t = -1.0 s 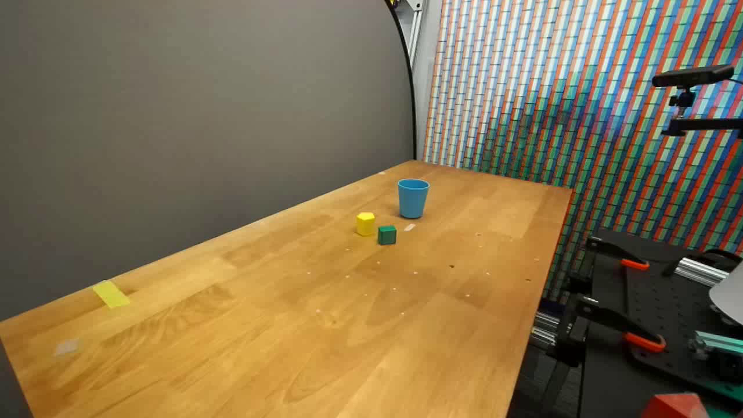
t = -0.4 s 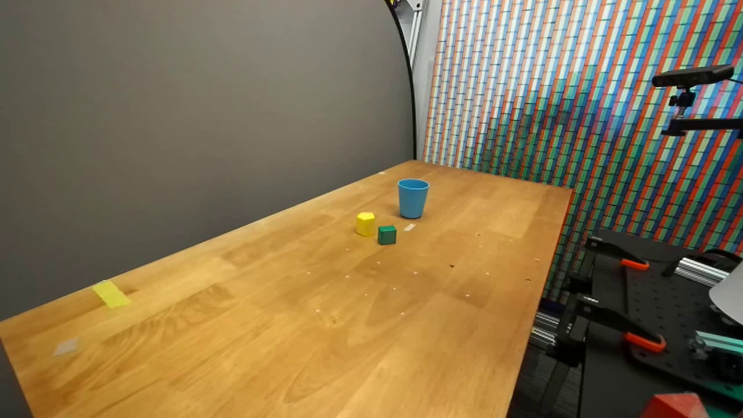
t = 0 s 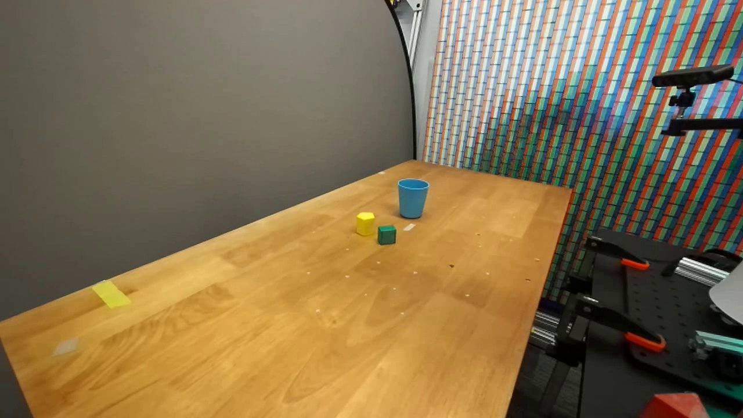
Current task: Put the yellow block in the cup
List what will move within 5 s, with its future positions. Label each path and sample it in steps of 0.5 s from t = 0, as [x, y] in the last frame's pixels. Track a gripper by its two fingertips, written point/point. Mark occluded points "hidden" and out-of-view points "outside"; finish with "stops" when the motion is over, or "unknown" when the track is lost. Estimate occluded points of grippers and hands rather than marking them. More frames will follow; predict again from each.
yellow block: [366, 224] [366, 224] [366, 224] [366, 224] [366, 224] [366, 224] [372, 189] [379, 151] [395, 131] [414, 162] [414, 177]
gripper: outside [482, 81]/[428, 70] [431, 146]/[386, 153] [404, 179]/[364, 186] [386, 201]/[348, 207] [381, 223]/[350, 227] [371, 220]/[354, 224] [365, 149]/[345, 151] [406, 139]/[388, 141] [427, 174]/[409, 176] [425, 185]/[408, 187]

